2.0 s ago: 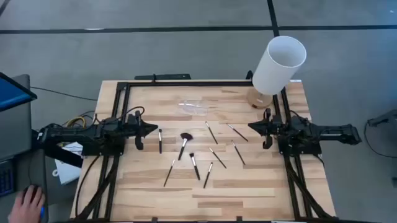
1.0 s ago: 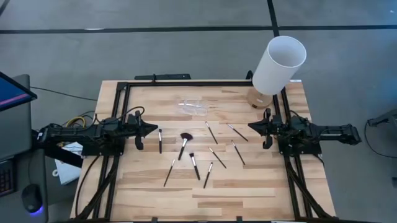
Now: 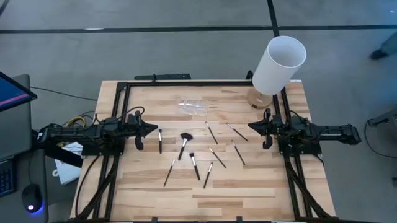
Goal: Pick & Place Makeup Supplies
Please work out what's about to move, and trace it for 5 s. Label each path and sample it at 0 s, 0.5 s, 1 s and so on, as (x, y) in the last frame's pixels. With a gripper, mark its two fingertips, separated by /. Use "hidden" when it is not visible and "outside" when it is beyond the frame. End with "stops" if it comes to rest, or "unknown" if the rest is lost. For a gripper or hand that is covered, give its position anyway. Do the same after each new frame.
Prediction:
robot's left gripper: (158, 127)/(158, 127) (158, 125)/(158, 125) (156, 123)/(156, 123) (154, 118)/(154, 118) stops
robot's right gripper: (248, 125)/(248, 125) (248, 125)/(248, 125) (249, 121)/(249, 121) (244, 120)/(244, 120) (234, 124)/(235, 122) (234, 131)/(235, 129) stops

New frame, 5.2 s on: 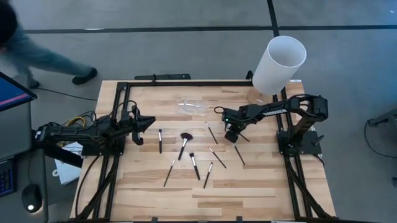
thin makeup brush: (238, 132) (238, 132) (238, 131) (232, 125) (207, 108) (201, 104) stops
robot's left gripper: (156, 118)/(156, 119) (157, 119)/(157, 120) (157, 119)/(157, 120) (157, 119)/(157, 120) (157, 118)/(157, 120) (157, 118)/(157, 120) (157, 118)/(157, 120) (157, 119)/(157, 120) (157, 119)/(157, 120) (166, 118)/(167, 119) (161, 123)/(164, 124)
robot's right gripper: (233, 131)/(234, 129) (234, 130)/(234, 129) (234, 130)/(234, 129) (228, 123)/(228, 123) (201, 103)/(202, 102) (195, 95)/(195, 94) (196, 98)/(196, 97) (197, 99)/(198, 98) (198, 96)/(199, 94) (207, 106)/(208, 104) (212, 99)/(214, 96)

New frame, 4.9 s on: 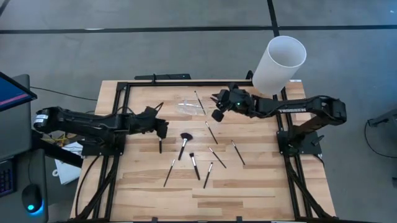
small flat makeup brush: (160, 141) (160, 141) (160, 141) (160, 141) (159, 141) (157, 141) (162, 126) (169, 109) (179, 97) (184, 95) (187, 95)
robot's left gripper: (165, 121)/(168, 123) (155, 131)/(160, 131) (157, 135)/(162, 135) (157, 135)/(161, 136) (158, 135)/(162, 136) (159, 135)/(160, 136) (165, 123)/(166, 123) (173, 99)/(174, 100) (181, 90)/(182, 91) (184, 89)/(185, 89) (187, 90)/(188, 91)
robot's right gripper: (211, 98)/(212, 96) (213, 102)/(214, 99) (212, 103)/(213, 101) (212, 108)/(213, 106) (212, 110)/(213, 108) (212, 111)/(213, 108) (214, 110)/(215, 108) (213, 109)/(214, 107) (214, 108)/(215, 106) stops

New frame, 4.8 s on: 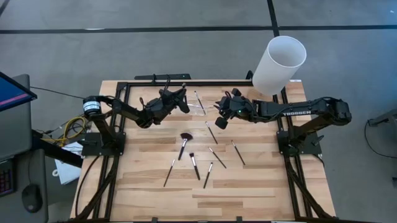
small flat makeup brush: (185, 95) (189, 96) (189, 99) (190, 101) stops
robot's left gripper: (185, 89)/(186, 90) (189, 90)/(190, 91) (189, 91)/(190, 92) (188, 93)/(191, 94) (187, 89)/(190, 91) (184, 117)/(186, 119) (188, 138)/(190, 141) (184, 141)/(187, 144) stops

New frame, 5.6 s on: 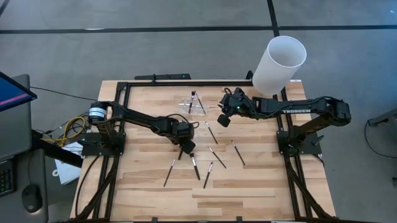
fan makeup brush: (184, 145) (180, 140) (178, 137) (179, 125) (180, 106) (174, 93) (174, 91) (177, 92) (181, 94) (181, 96) (182, 98)
robot's left gripper: (182, 142)/(186, 145) (180, 137)/(183, 140) (177, 137)/(178, 138) (180, 130)/(181, 131) (183, 106)/(184, 108) (171, 91)/(172, 92) (175, 92)/(176, 93) (177, 91)/(178, 92) (181, 93)/(183, 94) (181, 96)/(182, 97) (181, 97)/(183, 98)

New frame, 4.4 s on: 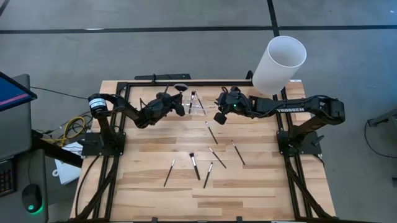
robot's left gripper: (181, 95)/(182, 96) (181, 96)/(183, 97) (181, 97)/(183, 98) (175, 97)/(176, 98) (180, 113)/(180, 115) (178, 117)/(178, 120) (172, 107)/(171, 110) (171, 113)/(170, 115) (170, 111)/(169, 113) (170, 106)/(169, 108) (170, 107)/(169, 109)
robot's right gripper: (215, 103)/(216, 101) (215, 103)/(216, 101) (215, 103)/(216, 101) (214, 103)/(216, 101) (213, 107)/(215, 105) (210, 115)/(212, 113) (214, 131)/(215, 129) (211, 140)/(212, 138) (211, 130)/(213, 128) stops

